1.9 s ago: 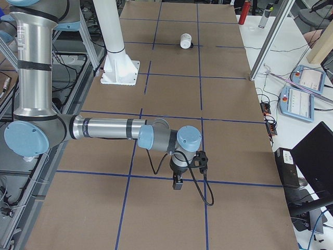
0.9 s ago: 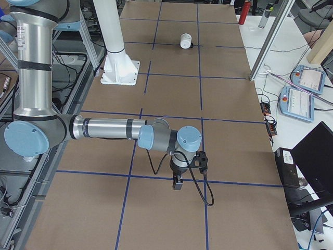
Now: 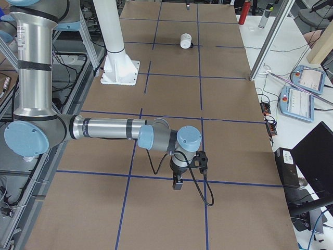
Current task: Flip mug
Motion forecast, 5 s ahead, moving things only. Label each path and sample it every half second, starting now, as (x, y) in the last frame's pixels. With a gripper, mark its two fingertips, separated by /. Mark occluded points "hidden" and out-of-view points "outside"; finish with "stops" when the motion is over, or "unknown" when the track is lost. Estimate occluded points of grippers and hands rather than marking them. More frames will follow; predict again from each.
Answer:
right gripper: (188, 10)/(188, 8) (188, 17)/(190, 15) (189, 23)/(191, 21) (188, 26)/(191, 22) (187, 30)/(189, 26) (185, 34)/(186, 31) (186, 36)/(187, 34) (187, 37)/(187, 35) (188, 36)/(188, 35) (189, 35)/(189, 35) (192, 41)/(192, 42)

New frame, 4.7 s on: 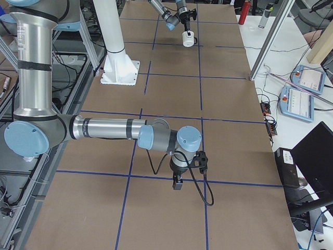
white mug with black handle: (189, 39) (192, 50) (195, 61) (191, 64) (186, 68) (184, 69) stops
right gripper: (189, 34)/(189, 35) (194, 46)/(194, 47) (198, 58)/(199, 59) (193, 64)/(194, 65) (189, 69)/(190, 70) (186, 71)/(187, 73) (186, 72)/(187, 73) (186, 72)/(188, 72) (187, 73)/(189, 71) (191, 64)/(193, 62) (198, 42)/(199, 42)

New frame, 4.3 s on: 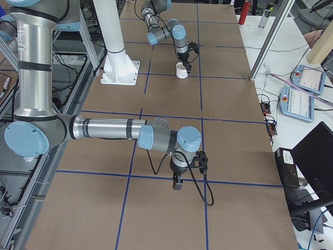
right gripper: (188, 73)/(190, 71) (195, 51)/(196, 51) (201, 30)/(202, 30) outside outside outside outside outside outside outside outside

